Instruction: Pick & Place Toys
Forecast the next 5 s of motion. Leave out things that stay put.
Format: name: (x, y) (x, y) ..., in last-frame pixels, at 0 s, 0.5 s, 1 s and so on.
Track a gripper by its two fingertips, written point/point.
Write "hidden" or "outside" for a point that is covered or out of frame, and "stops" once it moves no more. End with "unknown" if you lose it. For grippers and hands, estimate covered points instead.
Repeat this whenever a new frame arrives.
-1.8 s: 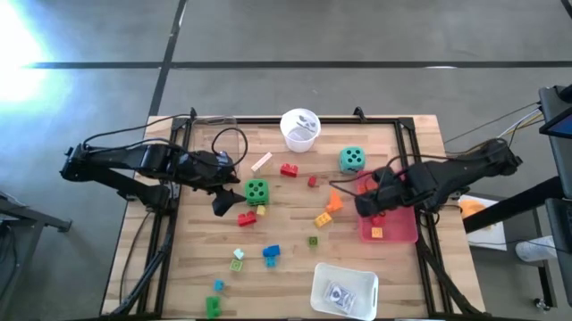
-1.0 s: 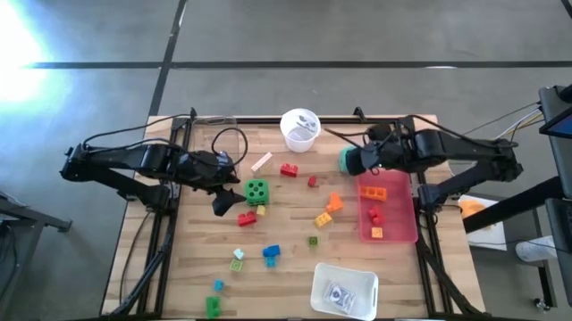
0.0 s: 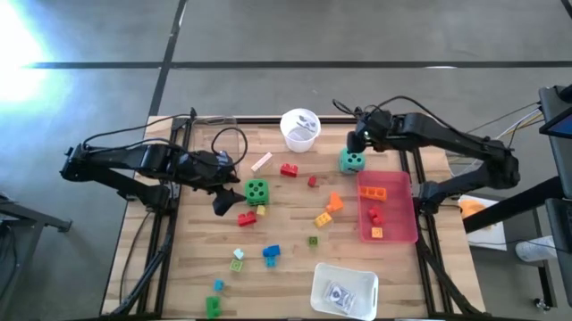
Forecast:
teal foam die: (352, 160) (351, 160) (349, 160) (341, 161) (340, 161) (338, 157) (330, 158) (317, 165) (314, 165) (301, 166) (287, 168)
robot's left gripper: (240, 182)/(247, 199) (240, 182)/(247, 199) (240, 182)/(247, 198) (240, 182)/(247, 198) (240, 182)/(247, 198) (240, 182)/(247, 198) (246, 179)/(253, 195) (272, 181)/(273, 189) (272, 177)/(273, 184) stops
robot's right gripper: (358, 142)/(376, 142) (353, 151)/(370, 153) (349, 154)/(364, 157) (337, 161)/(349, 163) (340, 160)/(346, 162) (342, 152)/(345, 153) (338, 158)/(340, 159) (328, 163)/(329, 163) (326, 164)/(326, 164) (315, 167)/(315, 168) (299, 165)/(299, 165)

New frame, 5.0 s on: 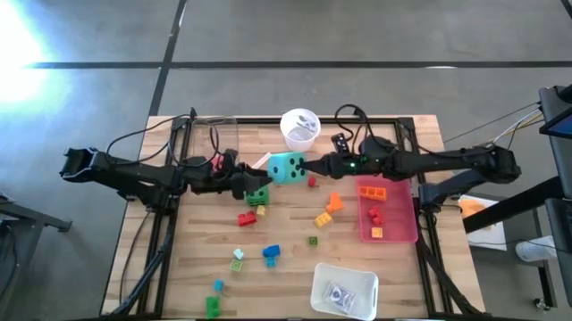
teal foam die: (287, 168) (273, 169) (273, 169) (273, 169) (272, 166) (269, 162) (259, 154) (242, 144) (230, 143) (220, 141) (214, 138)
robot's left gripper: (272, 174)/(273, 180) (273, 173)/(270, 181) (272, 172)/(270, 179) (272, 176)/(271, 179) (266, 171)/(264, 174) (259, 167)/(257, 170) (250, 160)/(250, 162) (233, 152)/(235, 153) (221, 149)/(224, 150) (213, 148)/(215, 148) (209, 142)/(211, 142)
robot's right gripper: (299, 165)/(299, 165) (282, 166)/(282, 166) (280, 167)/(280, 167) (279, 167)/(280, 167) (287, 162)/(287, 161) (298, 158)/(301, 156) (305, 159)/(310, 156) (306, 163)/(312, 160) (306, 170)/(312, 166) stops

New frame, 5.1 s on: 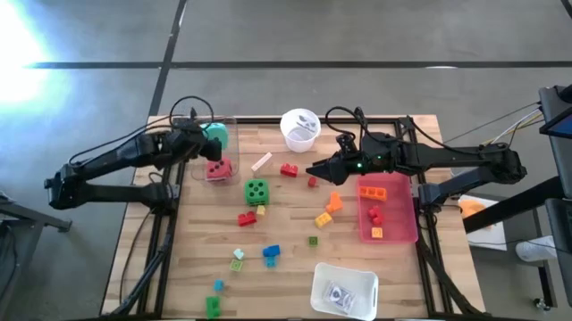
teal foam die: (214, 137) (217, 139) (221, 141) (224, 144) stops
robot's left gripper: (207, 142)/(210, 142) (211, 141)/(213, 142) (213, 142)/(214, 143) (216, 147)/(216, 147) (218, 151)/(218, 151) (217, 151)/(220, 152) (212, 149)/(224, 154) (214, 145)/(228, 150) (216, 147)/(229, 152) (230, 183)/(238, 194) (231, 202)/(236, 216)

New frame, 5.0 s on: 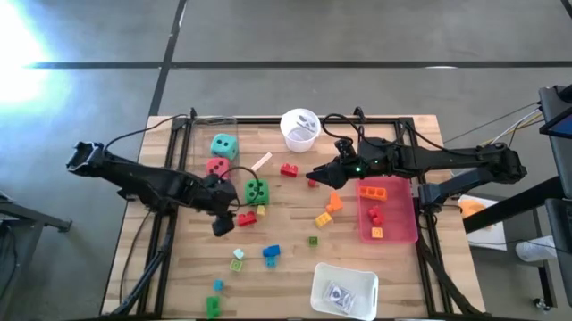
red stepped brick: (247, 218) (247, 218) (247, 218) (247, 218) hidden (246, 216) (247, 192) (262, 163) (281, 155) (293, 152) (300, 153)
robot's left gripper: (231, 202)/(236, 216) (239, 210)/(242, 225) (245, 215)/(247, 230) (244, 214)/(247, 229) (246, 216)/(248, 226) (244, 219)/(245, 226) (250, 192)/(251, 199) (267, 164)/(268, 171) (285, 156)/(286, 163) (298, 155)/(299, 161) (304, 156)/(305, 162)
robot's right gripper: (306, 176)/(313, 171) (306, 177)/(313, 172) (306, 177)/(313, 171) (307, 180)/(313, 173) (307, 182)/(313, 174) (307, 183)/(312, 175) (305, 175)/(306, 166) (305, 166)/(307, 155) (307, 155)/(307, 142) (301, 160)/(300, 146) (299, 158)/(298, 146)

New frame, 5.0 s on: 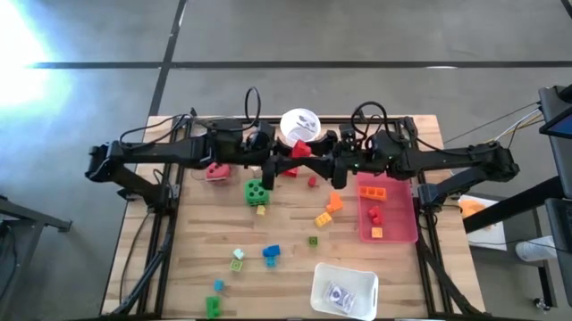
red stepped brick: (300, 153) (303, 155) (305, 157) (314, 158) (348, 157) (371, 170) (388, 184) (390, 195) (392, 204) (388, 209) (382, 215)
robot's left gripper: (304, 156)/(305, 162) (304, 156)/(305, 163) (304, 155)/(305, 161) (296, 166)/(294, 184) (278, 176)/(278, 192) (273, 179)/(274, 195) (270, 179)/(272, 195) stops
robot's right gripper: (299, 158)/(298, 146) (285, 155)/(286, 148) (288, 153)/(288, 148) (301, 152)/(301, 148) (337, 149)/(338, 146) (358, 162)/(361, 161) (378, 190)/(384, 188) (381, 202)/(387, 200) (385, 202)/(391, 201) (377, 208)/(383, 207) (373, 221)/(378, 218)

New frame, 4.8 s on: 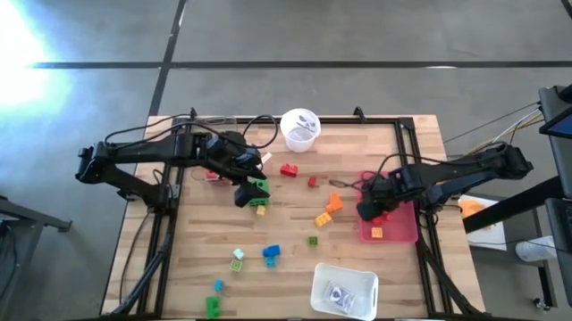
red stepped brick: (385, 212) (377, 219) (369, 227) (363, 231) (362, 229) (359, 219) stops
robot's left gripper: (266, 179)/(269, 196) (266, 179)/(269, 196) (266, 179)/(268, 196) (265, 179)/(268, 196) (265, 179)/(268, 196) (265, 179)/(268, 196) (262, 181)/(265, 198) (259, 182)/(263, 199) (242, 172)/(247, 189) (238, 172)/(237, 195) (238, 176)/(237, 199)
robot's right gripper: (372, 213)/(378, 210) (368, 227)/(374, 225) (363, 226)/(369, 225) (363, 226)/(369, 224) (358, 227)/(374, 223) (356, 227)/(375, 223) (354, 221)/(373, 216) (338, 210)/(355, 198) (328, 205)/(343, 192) stops

